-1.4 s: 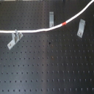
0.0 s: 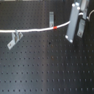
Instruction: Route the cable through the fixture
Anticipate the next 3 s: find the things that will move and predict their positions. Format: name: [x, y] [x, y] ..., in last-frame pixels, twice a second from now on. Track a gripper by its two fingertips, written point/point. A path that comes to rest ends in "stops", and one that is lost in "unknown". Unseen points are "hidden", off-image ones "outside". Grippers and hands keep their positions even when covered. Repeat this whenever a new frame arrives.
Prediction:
white cable with red tape: [51, 28] [51, 28] [52, 27] [52, 27] stops
robot gripper: [84, 20]/[85, 20] [83, 20]/[84, 20] [82, 20]/[83, 20] [81, 20]/[83, 20] [80, 20]/[82, 20] [79, 19]/[81, 19] [76, 18]/[78, 18]

